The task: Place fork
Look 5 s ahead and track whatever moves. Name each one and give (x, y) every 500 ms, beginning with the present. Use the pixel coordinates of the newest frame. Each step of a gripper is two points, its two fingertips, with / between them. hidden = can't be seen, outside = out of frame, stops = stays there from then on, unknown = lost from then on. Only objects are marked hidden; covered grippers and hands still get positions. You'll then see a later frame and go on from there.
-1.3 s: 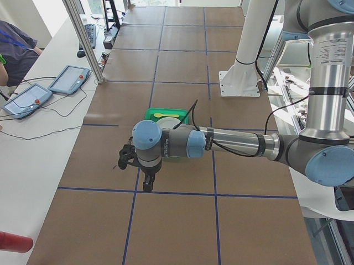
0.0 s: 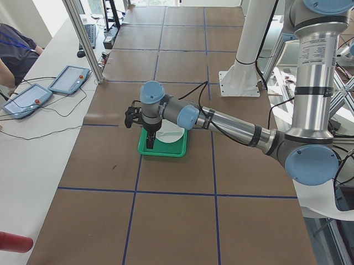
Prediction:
pale green plastic fork: (169, 134) (169, 134) (169, 134) (169, 134) (169, 134) (169, 133) (169, 132) (169, 131) (170, 127) (166, 138) (165, 144)
black robot gripper: (149, 149)/(150, 145) (153, 143)/(154, 139) (157, 137)/(158, 134) (161, 133)/(161, 130) (164, 137)/(164, 133) (166, 137)/(166, 134) (166, 135)/(166, 133) (166, 133)/(166, 131) (166, 129)/(166, 127) (162, 140)/(163, 138) (160, 144)/(160, 142)

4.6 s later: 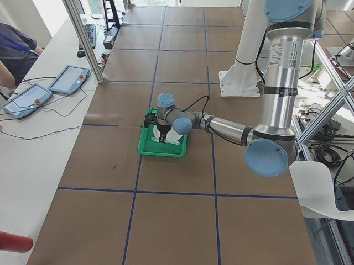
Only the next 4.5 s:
pale green plastic fork: (165, 141) (165, 144) (164, 148) (163, 150) (163, 150) hidden hidden hidden hidden hidden
black robot gripper: (161, 142)/(162, 140) (160, 145)/(160, 142) (158, 148)/(158, 145) (149, 151)/(150, 147) (136, 155)/(138, 151) (143, 183)/(146, 178) (151, 197)/(154, 192) (158, 203)/(160, 198) (158, 206)/(160, 200) (158, 207)/(160, 202)

